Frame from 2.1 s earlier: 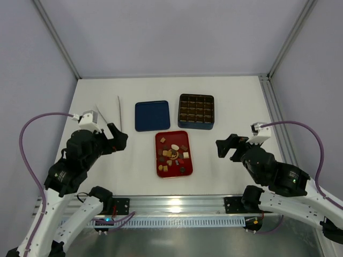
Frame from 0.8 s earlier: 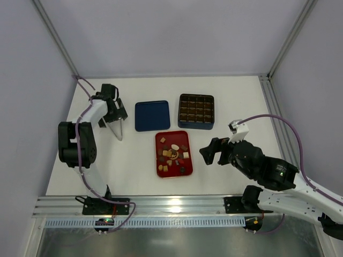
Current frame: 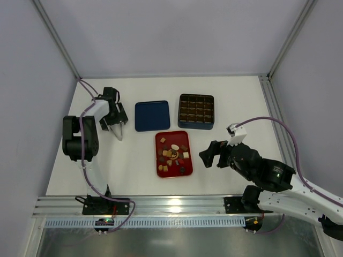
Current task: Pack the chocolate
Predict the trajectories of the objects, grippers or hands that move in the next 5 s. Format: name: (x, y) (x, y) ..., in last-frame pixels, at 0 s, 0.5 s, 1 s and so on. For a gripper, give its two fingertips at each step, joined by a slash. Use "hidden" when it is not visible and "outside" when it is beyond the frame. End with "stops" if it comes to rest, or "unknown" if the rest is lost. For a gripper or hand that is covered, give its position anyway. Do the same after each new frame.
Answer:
metal tongs: (114, 120) (115, 120) (116, 116) (121, 115) (132, 131) (144, 146) (151, 157) (154, 159) (156, 161) stops
robot's left gripper: (110, 130)/(124, 124) (112, 130)/(123, 126) (114, 127)/(121, 124) (113, 118)/(122, 115) (125, 125)/(133, 124) (141, 147)/(147, 149) (144, 164)/(150, 166) (148, 165)/(153, 167) (151, 166)/(156, 168) stops
robot's right gripper: (200, 153)/(218, 150) (199, 154)/(216, 151) (198, 155)/(215, 153) (196, 155)/(213, 152) (200, 151)/(219, 149) (208, 150)/(227, 149) (208, 151)/(226, 150) (208, 152)/(226, 152) stops

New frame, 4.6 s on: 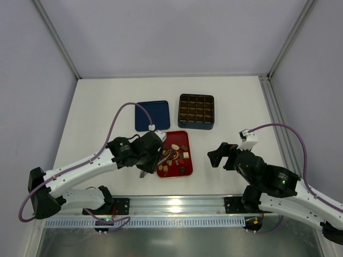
metal tongs: (157, 162) (157, 161) (163, 147) (172, 127) (176, 114) (179, 108) (180, 108) (180, 106) (172, 114) (164, 140) (159, 154)
caramel oval chocolate: (169, 153) (171, 152) (176, 135) (182, 116) hidden hidden hidden hidden (185, 102) stops
robot's left gripper: (151, 168)/(156, 170) (152, 167)/(155, 169) (154, 161)/(158, 163) (167, 128)/(171, 129) (174, 110)/(177, 111) (176, 111)/(179, 112) (176, 111)/(180, 113) (176, 109)/(181, 110) (170, 117)/(174, 119) (159, 146)/(164, 148) (153, 159)/(158, 161)
robot's right gripper: (209, 153)/(227, 153) (210, 153)/(228, 154) (211, 154)/(229, 154) (212, 155)/(229, 155) (216, 155)/(233, 156) (217, 155)/(234, 157) (217, 155)/(234, 157) (217, 155)/(234, 157) (217, 155)/(234, 156) (215, 154)/(232, 155) (213, 155)/(230, 156)

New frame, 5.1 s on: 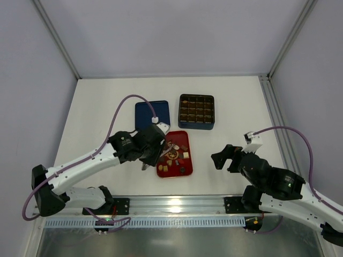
metal tongs: (159, 155) (160, 156) (161, 157) (161, 158) (161, 160) (160, 161) (160, 162) (161, 157) (166, 147) (173, 129) (182, 108)
dark brown chocolate: (173, 152) (173, 152) (173, 152) (173, 152) (173, 152) (173, 152) (173, 152) (175, 147) (177, 142) hidden hidden
robot's left gripper: (153, 159)/(158, 161) (153, 160)/(159, 163) (155, 162)/(160, 164) (155, 163)/(160, 165) (155, 164)/(159, 166) (154, 165)/(159, 167) (154, 166)/(158, 168) (154, 163)/(158, 165) (160, 155)/(163, 157) (168, 137)/(172, 139) (179, 109)/(183, 110)

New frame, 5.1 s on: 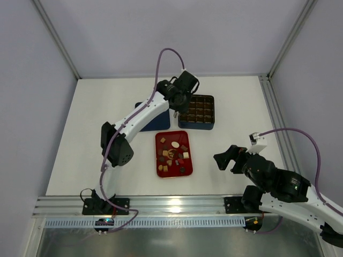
metal tongs: (183, 104) (184, 105) (185, 106) (186, 106) (185, 105) (176, 130) (163, 146) (160, 153) (162, 154) stops
robot's left gripper: (180, 109)/(184, 111) (180, 110)/(184, 111) (182, 110)/(186, 111) (182, 109)/(187, 111) (181, 109)/(187, 111) (172, 131)/(178, 134) (157, 150)/(163, 153) (153, 156)/(160, 159) (156, 156)/(163, 159) (158, 157)/(165, 160) (159, 157)/(165, 160)

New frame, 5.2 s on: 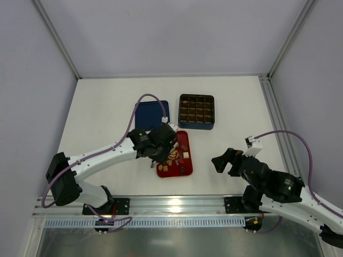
metal tongs: (165, 154) (165, 153) (170, 143) (180, 124) (187, 115) (193, 107) (194, 108) (191, 109) (177, 121) (155, 149) (147, 165)
white oval chocolate: (175, 145) (175, 144) (181, 134) hidden hidden hidden hidden hidden (199, 102) stops
robot's left gripper: (159, 157)/(165, 160) (159, 156)/(164, 158) (160, 153)/(164, 155) (174, 129)/(179, 132) (184, 112)/(189, 113) (190, 109)/(194, 110) (189, 111)/(195, 113) (188, 111)/(195, 114) (170, 123)/(177, 125) (145, 154)/(151, 157) (140, 169)/(147, 172)
robot's right gripper: (213, 159)/(230, 161) (213, 159)/(230, 161) (213, 159)/(230, 161) (214, 159)/(231, 161) (222, 157)/(238, 158) (223, 157)/(239, 159) (223, 157)/(239, 159) (223, 157)/(239, 159) (221, 157)/(237, 159) (214, 157)/(231, 158) (212, 158)/(229, 159)

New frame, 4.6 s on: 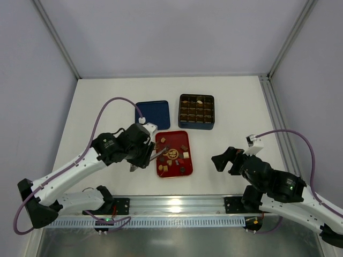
metal tongs: (149, 157) (147, 168) (148, 171) (149, 173) (151, 173) (152, 173) (153, 173) (154, 173) (155, 174) (156, 172) (160, 167)
robot's left gripper: (142, 160)/(149, 164) (141, 170)/(147, 174) (142, 174)/(148, 178) (142, 176)/(148, 180) (143, 175)/(149, 179) (145, 175)/(151, 179) (147, 175)/(152, 179) (147, 176)/(152, 180) (149, 176)/(154, 180) (150, 176)/(153, 179) (154, 170)/(158, 173)

